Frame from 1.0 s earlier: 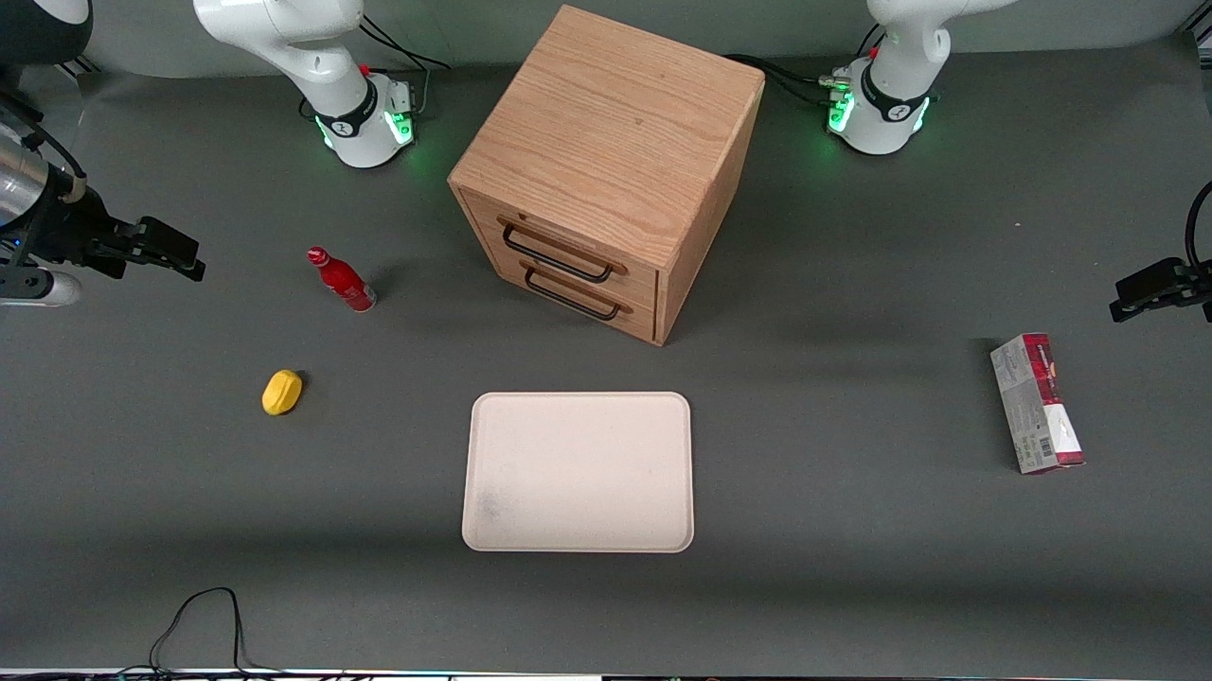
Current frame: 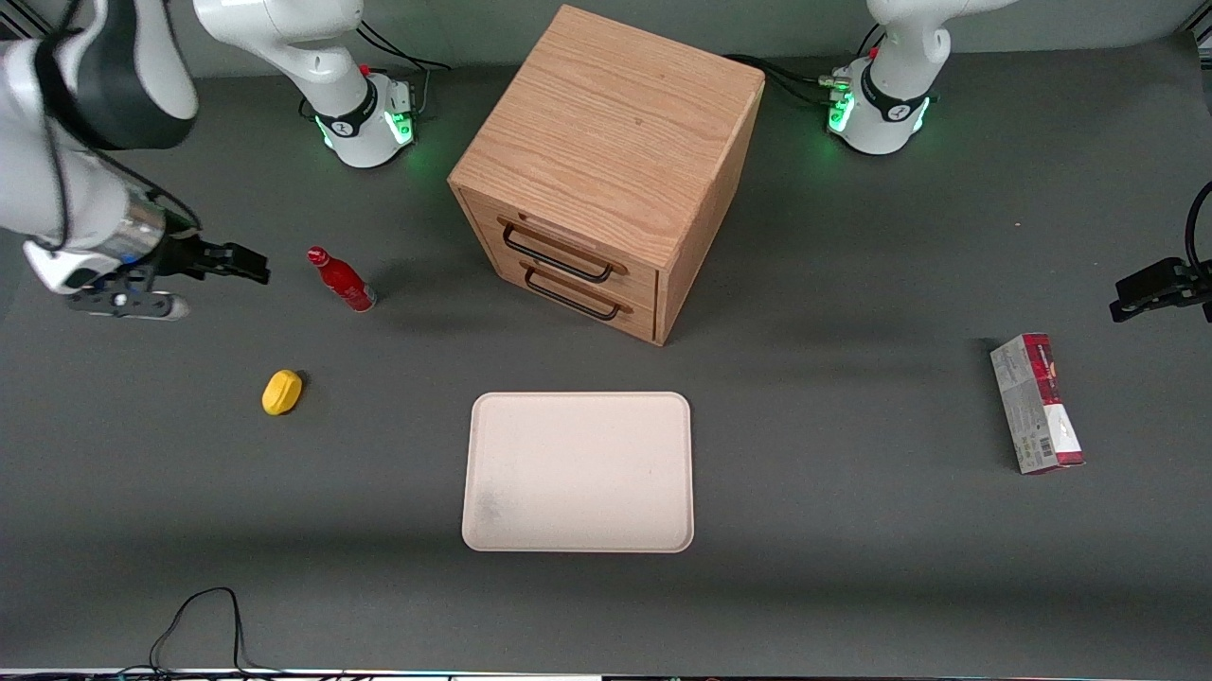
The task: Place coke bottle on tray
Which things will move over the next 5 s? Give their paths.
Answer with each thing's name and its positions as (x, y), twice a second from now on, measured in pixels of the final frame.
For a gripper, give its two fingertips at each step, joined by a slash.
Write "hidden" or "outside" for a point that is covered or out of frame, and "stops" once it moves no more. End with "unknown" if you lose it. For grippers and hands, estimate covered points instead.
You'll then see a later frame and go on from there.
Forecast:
red coke bottle: (343, 280) (343, 280) (342, 280) (321, 289) (299, 298) (280, 308) (305, 343) (394, 389) (449, 467) (482, 491) (490, 494)
gripper: (204, 274)/(263, 278) (287, 270)/(337, 271) (304, 263)/(352, 263) (320, 266)/(340, 265) (309, 275)/(329, 275) (240, 289)/(264, 289) (231, 326)/(260, 324) (370, 359)/(399, 357) (427, 459)/(452, 459) (462, 480)/(484, 479) (465, 479)/(489, 478)

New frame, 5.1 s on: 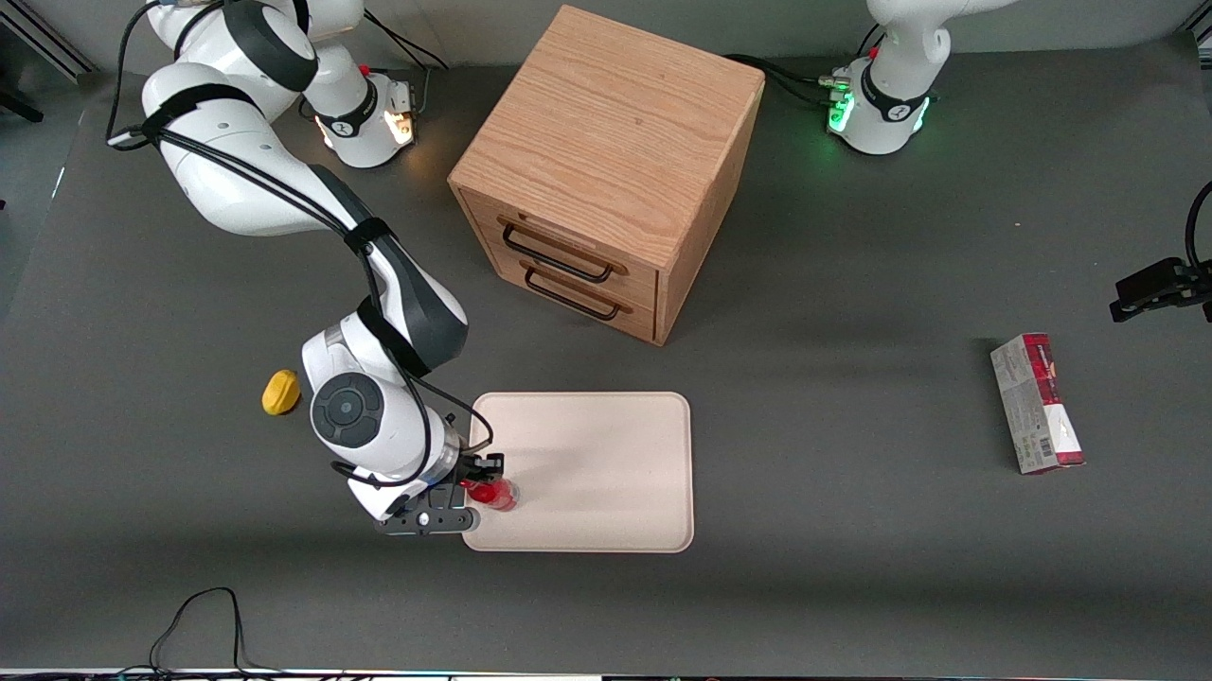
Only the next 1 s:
gripper: (466, 481)/(491, 479) (443, 491)/(500, 491) (353, 456)/(420, 453)

